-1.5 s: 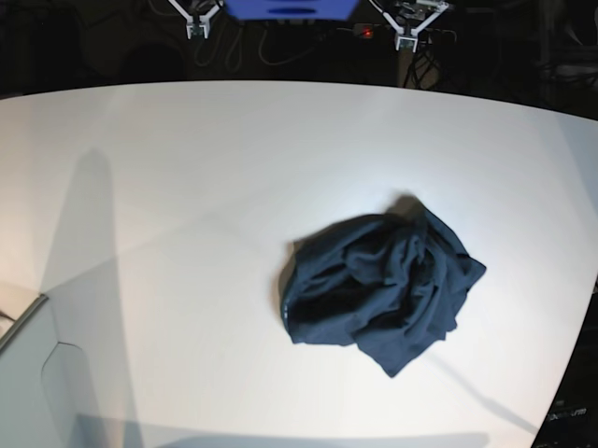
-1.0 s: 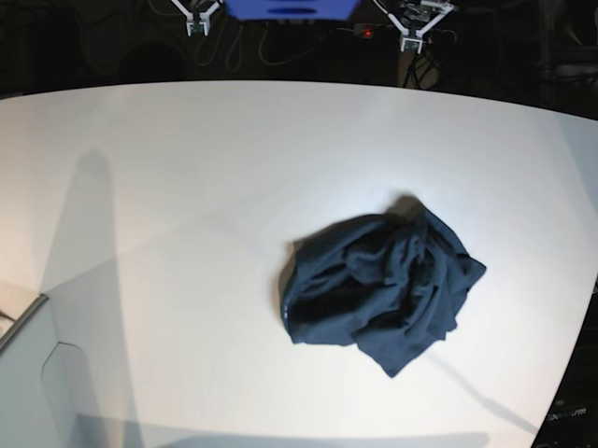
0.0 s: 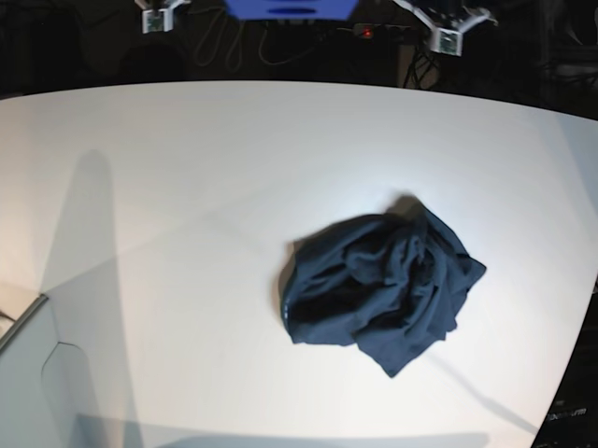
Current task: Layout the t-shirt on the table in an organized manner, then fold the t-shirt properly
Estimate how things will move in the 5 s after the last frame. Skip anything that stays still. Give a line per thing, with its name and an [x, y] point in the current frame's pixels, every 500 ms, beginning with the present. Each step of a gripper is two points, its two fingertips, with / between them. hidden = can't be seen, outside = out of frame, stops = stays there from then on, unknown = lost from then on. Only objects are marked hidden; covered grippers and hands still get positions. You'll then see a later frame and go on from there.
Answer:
dark blue t-shirt: [381, 286] [381, 286] [381, 286] [381, 286] [381, 286] [378, 286] [366, 276] [256, 254] [250, 254] [250, 254] [293, 260]
robot's left gripper: [430, 46]/[429, 46] [463, 145]/[462, 145] [493, 187]/[462, 187] [474, 243]/[444, 248] [447, 273]/[419, 280] [437, 271]/[420, 275] [380, 348]/[379, 348] [238, 335]/[199, 320] [386, 277]/[324, 276] [370, 227]/[317, 232] [339, 228]/[338, 228]
robot's right gripper: [181, 21]/[180, 21] [164, 114]/[162, 114] [179, 178]/[170, 178] [207, 173]/[182, 176] [203, 159]/[179, 162] [203, 162]/[179, 165] [203, 166]/[179, 169] [186, 164]/[162, 166] stops

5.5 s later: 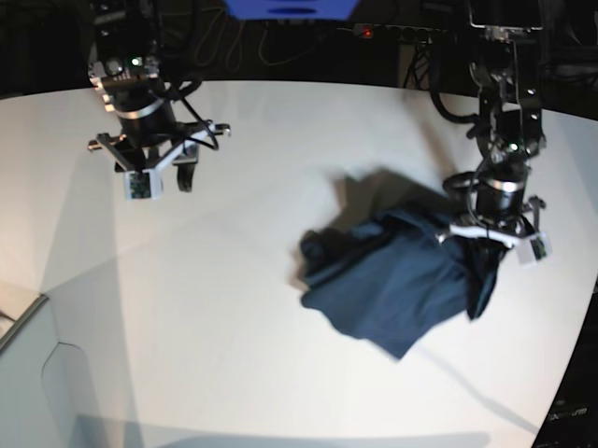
dark blue t-shirt: [404, 274] [428, 254] [426, 254] [425, 254] [424, 254] [405, 266] [365, 278] [311, 254] [293, 238] [284, 244] [236, 258]
robot's left gripper: [485, 274]/[484, 274] [520, 202]/[520, 203] [508, 197]/[508, 198] [501, 199]/[501, 199] [503, 200]/[502, 200] [539, 233]/[538, 233] [574, 269]/[574, 269] [530, 201]/[529, 201] [474, 172]/[474, 173] [480, 183]/[479, 183] [288, 212]/[287, 211]
robot's right gripper: [189, 187]/[165, 189] [300, 226]/[257, 241] [370, 211]/[338, 238] [381, 228]/[352, 257] [373, 233]/[361, 245] [293, 322]/[291, 323] [160, 371]/[158, 371] [65, 366]/[63, 364] [63, 363]/[61, 362] [53, 370]/[51, 369] [59, 377]/[48, 370]

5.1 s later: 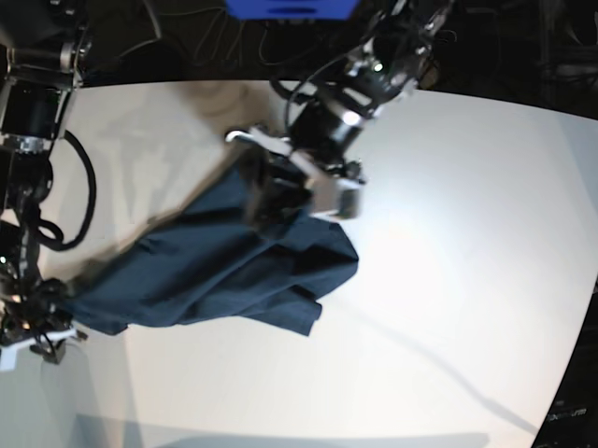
dark blue t-shirt: [224, 261] [226, 257] [227, 252] [232, 247] [250, 243] [263, 238] [276, 242] [297, 250] [316, 248] [323, 241] [329, 235]
robot's left gripper: [259, 218]/[255, 217] [318, 227]/[259, 202] [396, 241]/[348, 248] [370, 253]/[331, 264] [367, 259]/[365, 260] [387, 231]/[386, 232] [395, 230]/[393, 230] [487, 239]/[485, 239] [505, 207]/[500, 209] [523, 162]/[495, 178] [506, 114]/[481, 132]
robot's right gripper: [59, 363]/[46, 355] [74, 305]/[50, 294] [103, 254]/[77, 246] [111, 213]/[85, 206] [169, 197]/[140, 195] [252, 187]/[216, 192] [226, 182]/[225, 183] [140, 238]/[139, 238] [127, 248]/[126, 248] [141, 242]/[140, 242] [141, 238]/[140, 237]

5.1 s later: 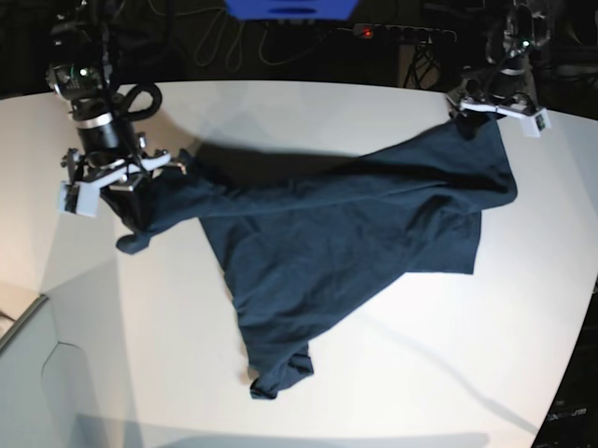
dark blue t-shirt: [331, 233] [331, 231] [313, 275] [322, 373] [322, 357] [363, 307] [401, 264] stops
robot's left gripper: [494, 117]/[468, 133] [486, 122]/[484, 122] [581, 284]/[579, 285] outside outside outside [538, 369]/[534, 371] [575, 297]/[554, 319] outside/[591, 217] outside outside/[590, 186]
robot's right gripper: [142, 230]/[141, 230] [141, 223]/[139, 223] [88, 311]/[87, 311] [19, 445]/[18, 444] outside outside [111, 436]/[110, 436] [178, 341]/[167, 339] [278, 300]/[277, 300] [277, 289]/[275, 289] [219, 310]/[218, 310]

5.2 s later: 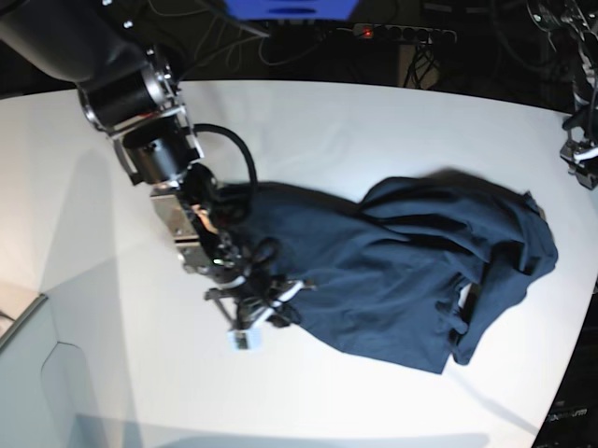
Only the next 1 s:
dark blue t-shirt: [396, 265] [385, 271] [306, 285]
robot's left gripper: outside/[590, 181] outside/[589, 179] [543, 177]/[524, 199]
robot's right gripper: [281, 322]/[280, 322] [284, 285]/[283, 285] [195, 296]/[193, 296]

